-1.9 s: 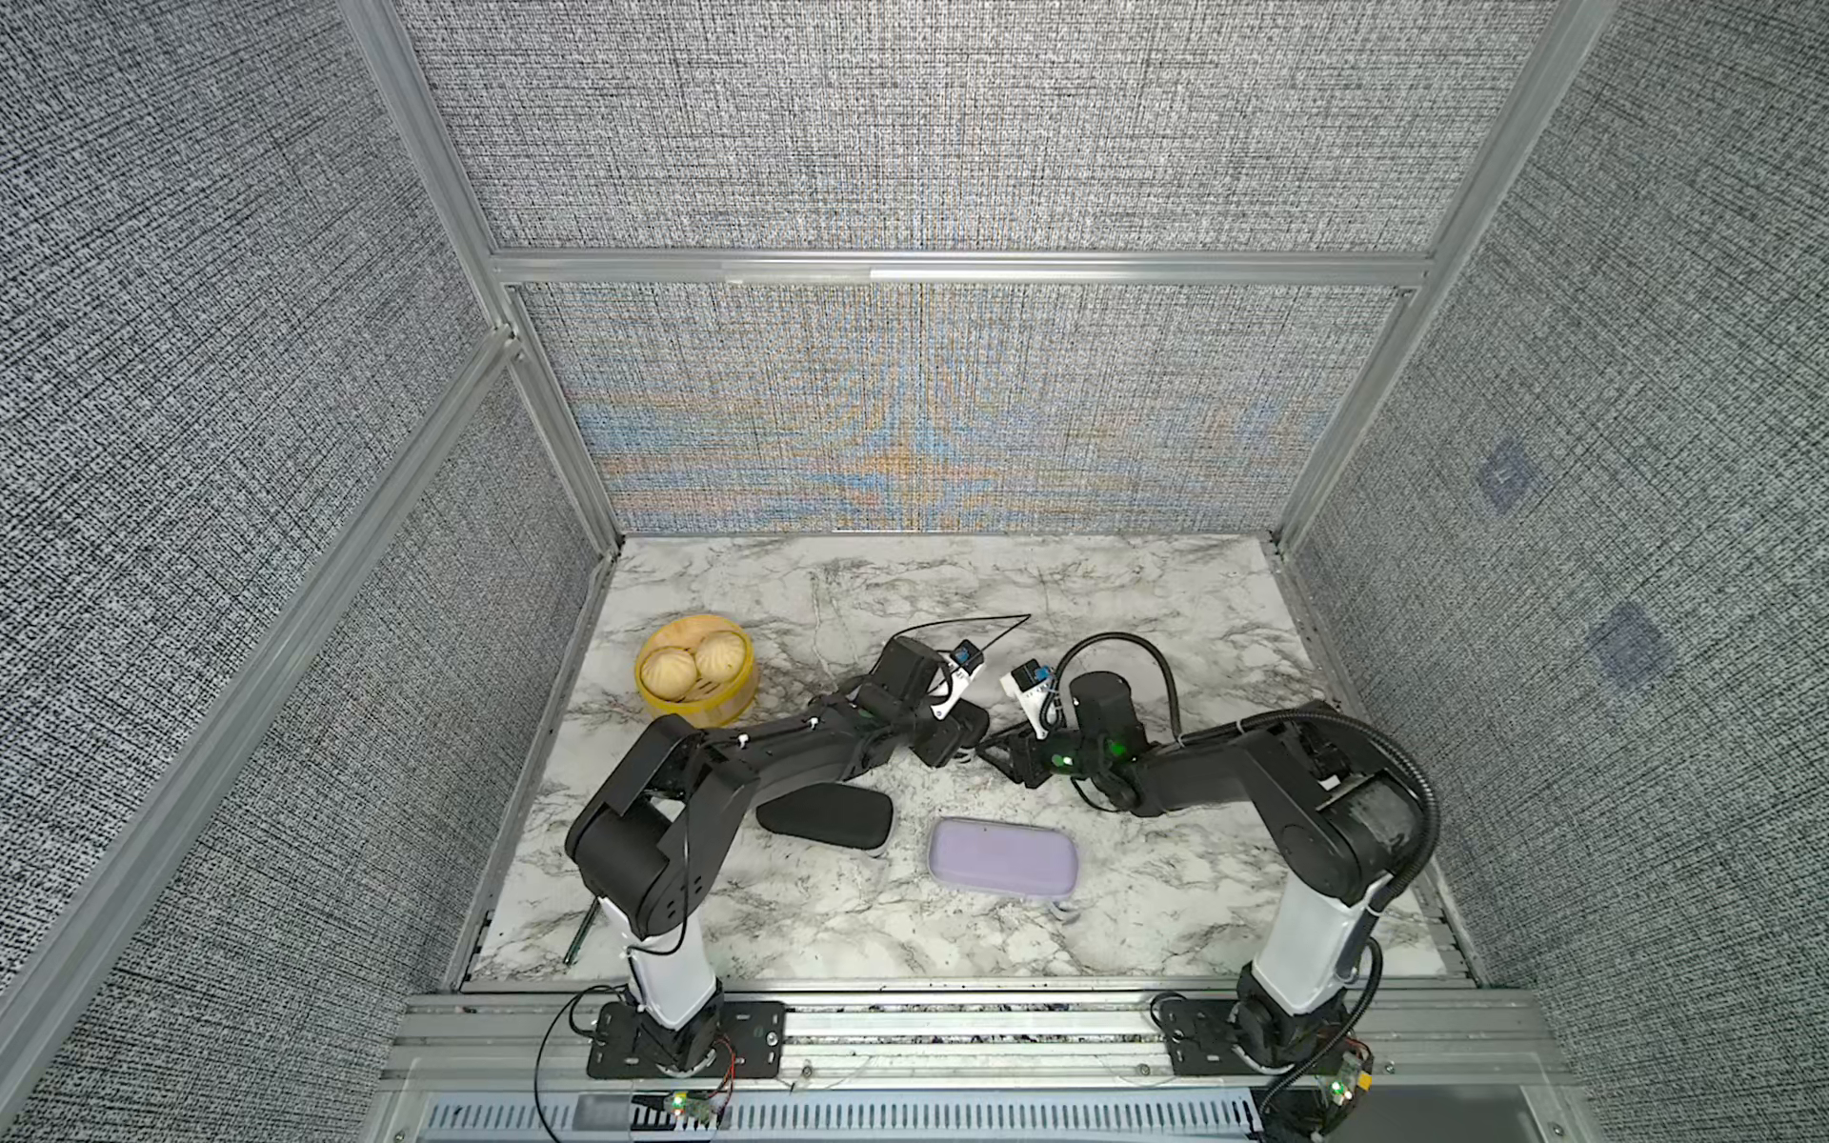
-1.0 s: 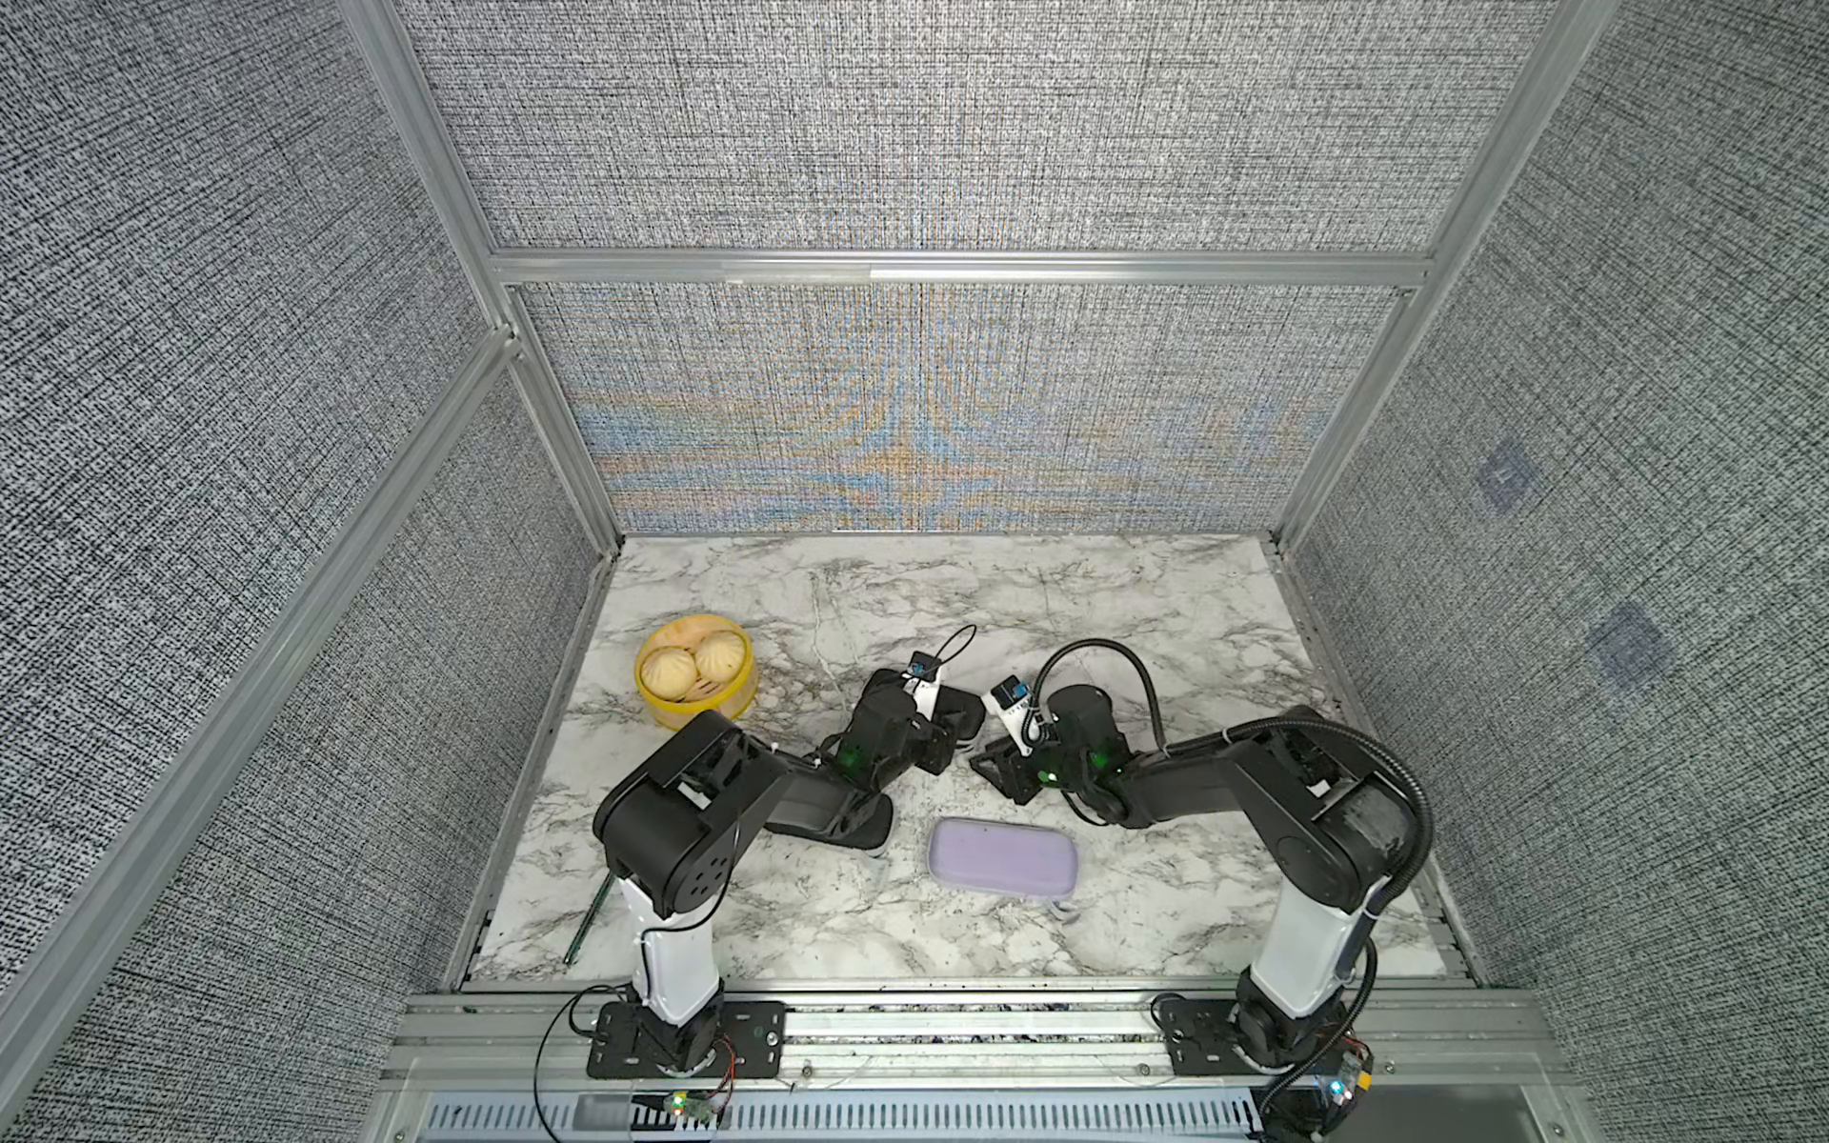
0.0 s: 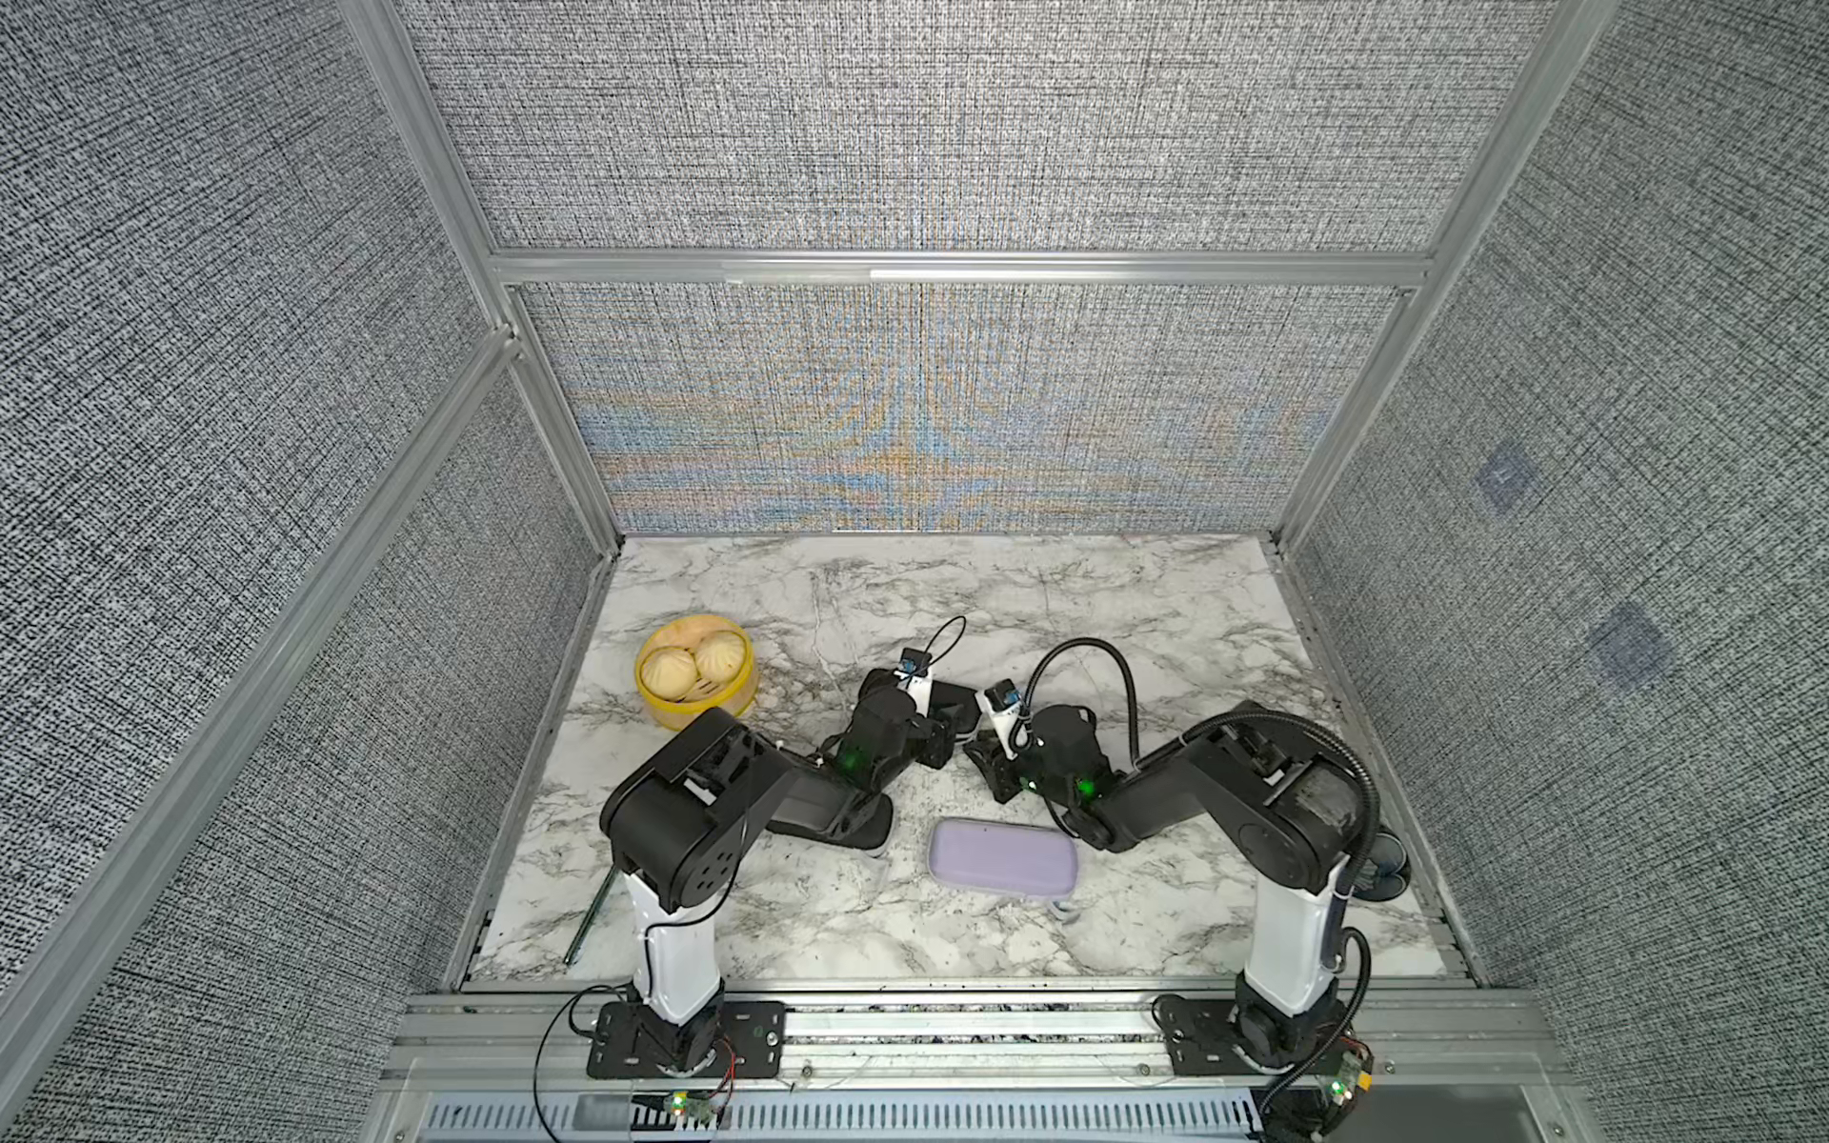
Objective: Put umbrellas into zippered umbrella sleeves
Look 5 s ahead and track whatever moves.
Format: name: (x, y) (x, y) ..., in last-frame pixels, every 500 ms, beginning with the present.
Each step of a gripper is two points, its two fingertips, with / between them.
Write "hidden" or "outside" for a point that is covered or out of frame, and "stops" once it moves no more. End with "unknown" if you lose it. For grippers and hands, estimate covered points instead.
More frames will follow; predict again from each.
robot's left gripper: (925, 705)/(958, 716) (925, 705)/(957, 715) (925, 704)/(957, 713) (925, 705)/(956, 714) (925, 705)/(955, 714) (925, 705)/(955, 714) (924, 706)/(948, 710) (931, 703)/(936, 704) (910, 697)/(944, 700) (844, 681)/(906, 680) (869, 650)/(925, 654)

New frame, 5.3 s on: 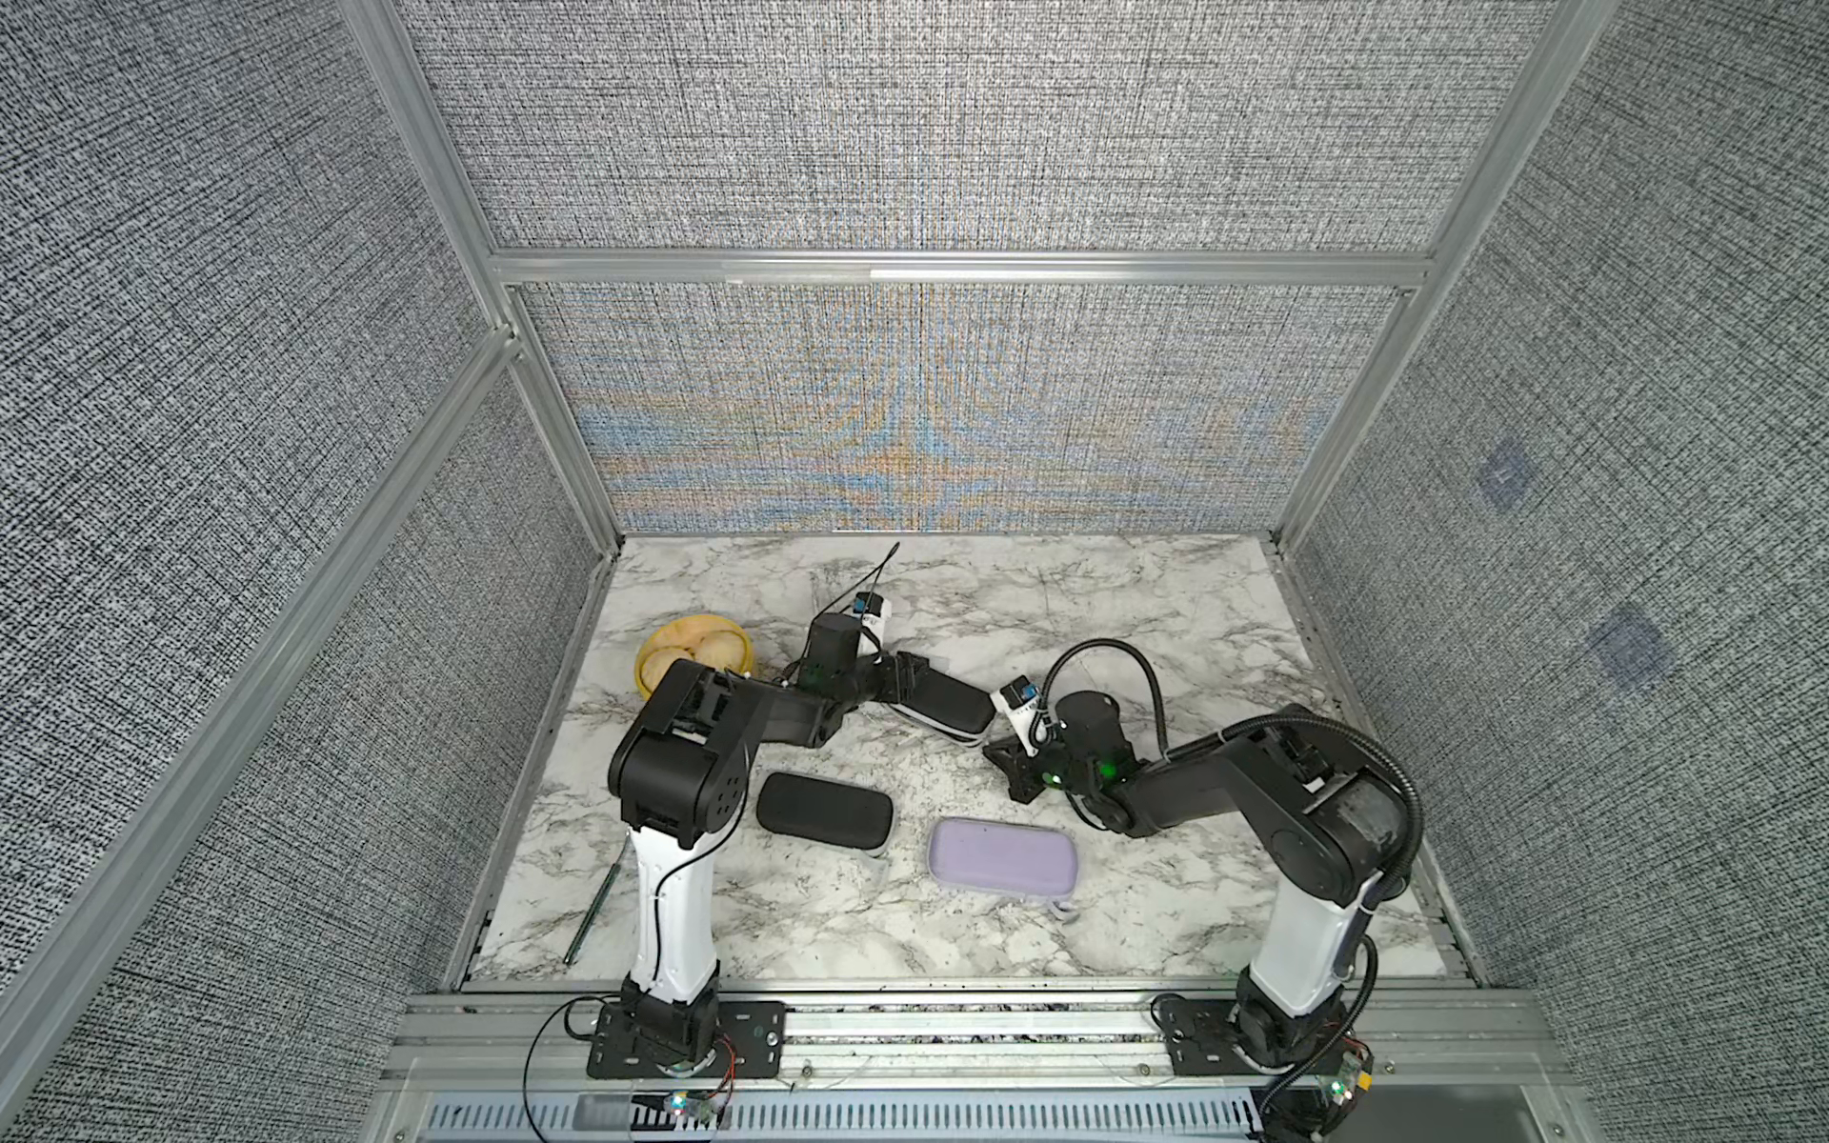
black zippered umbrella sleeve: (940, 697) (934, 703) (934, 703) (926, 706) (920, 703) (920, 700) (907, 702) (895, 703) (912, 704) (930, 705) (940, 706)
robot's left gripper: (892, 660)/(924, 663) (893, 671)/(912, 672) (890, 673)/(908, 673) (886, 673)/(903, 672) (877, 668)/(895, 666) (880, 664)/(897, 662) (875, 670)/(891, 666) (871, 681)/(890, 676) (873, 641)/(928, 639) (932, 668)/(975, 674) (935, 675)/(969, 678)
robot's right gripper: (986, 751)/(987, 750) (974, 764)/(975, 763) (975, 764)/(976, 764) (960, 767)/(961, 766) (943, 762)/(944, 761) (937, 762)/(938, 761) (901, 744)/(902, 743) (915, 746)/(915, 745) (974, 728)/(975, 727) (977, 718)/(978, 718) (974, 746)/(975, 745)

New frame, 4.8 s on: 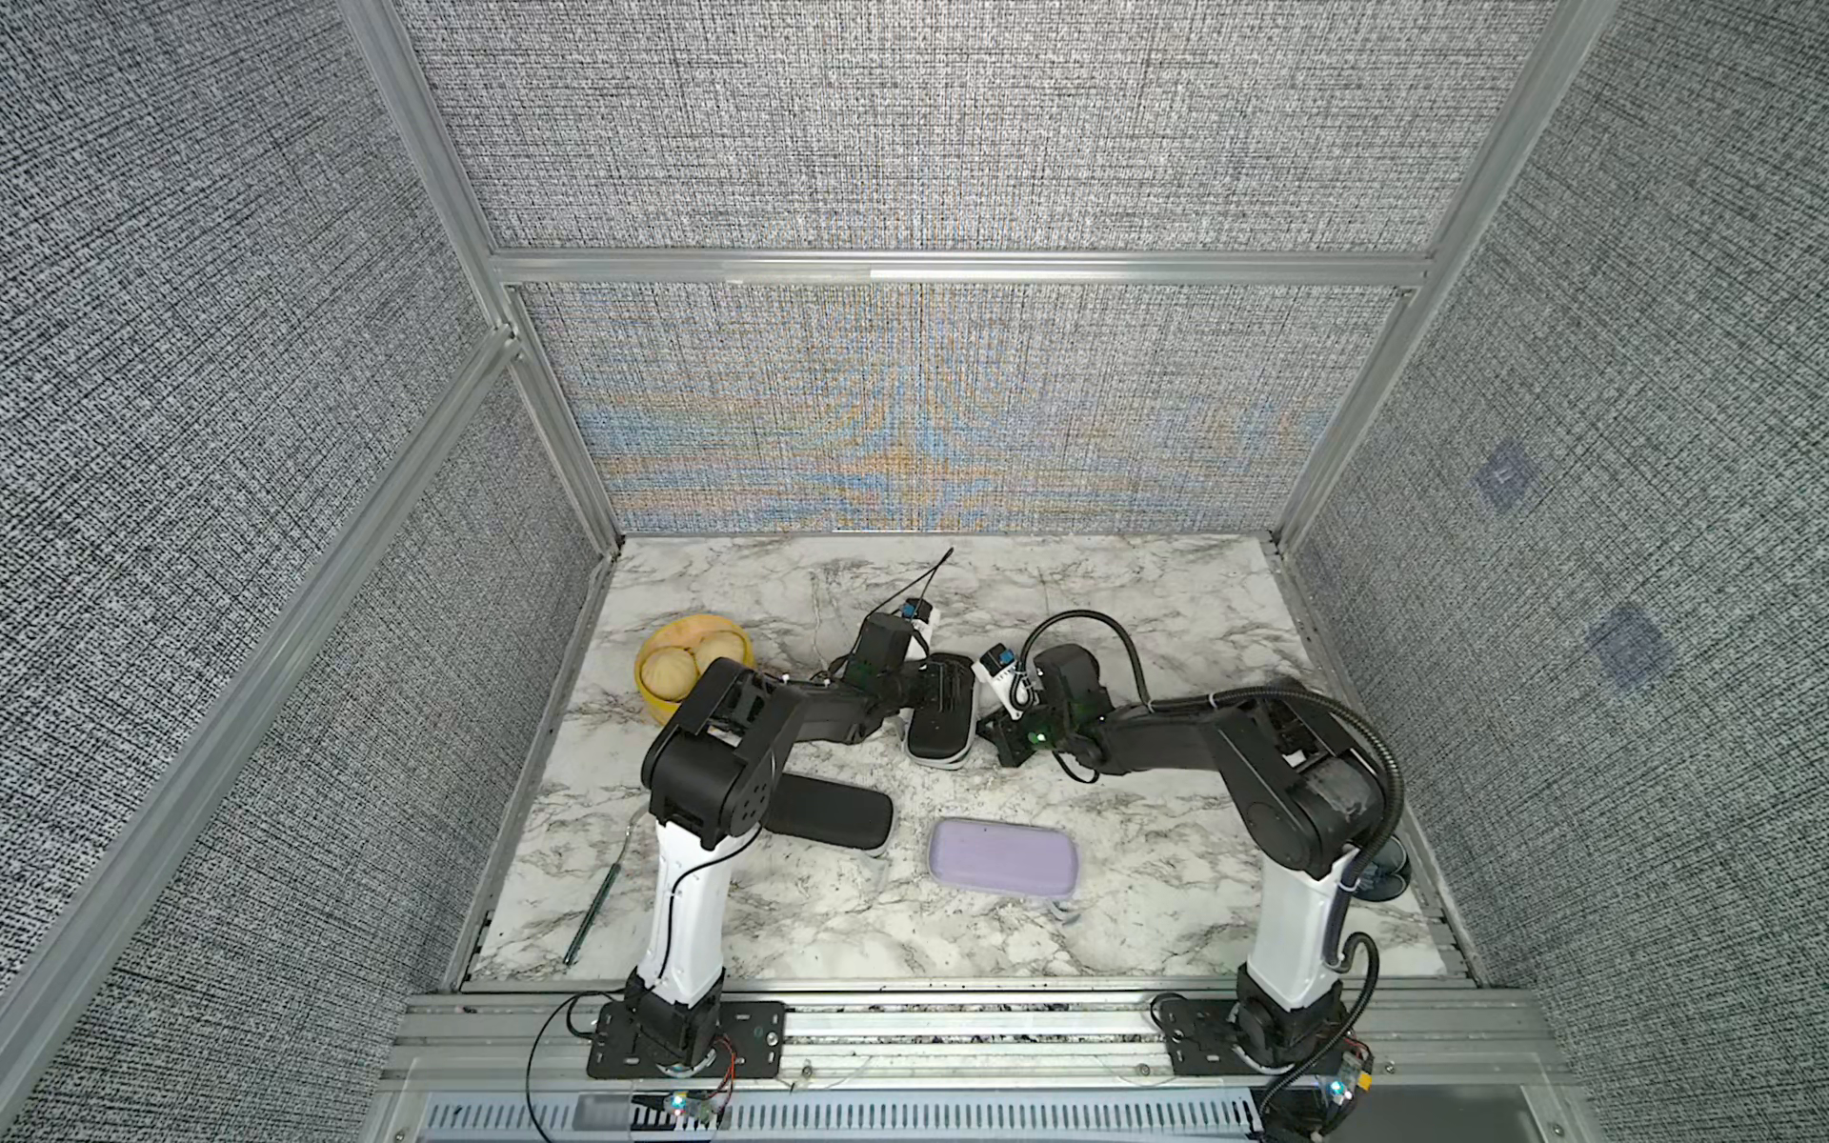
robot's left gripper: (935, 674)/(971, 678) (932, 674)/(967, 676) (914, 676)/(947, 671) (886, 663)/(917, 654) (847, 653)/(906, 641) (883, 655)/(930, 653) (888, 670)/(909, 669) (887, 671)/(905, 670) (870, 679)/(888, 676) (840, 685)/(899, 676) (718, 647)/(797, 639)
robot's right gripper: (976, 730)/(977, 729) (968, 767)/(969, 766) (932, 787)/(933, 786) (908, 765)/(909, 764) (968, 740)/(969, 740) (977, 735)/(978, 734) (979, 750)/(979, 749) (963, 770)/(963, 769) (939, 764)/(940, 764) (978, 757)/(1010, 743) (1116, 688)/(1187, 682)

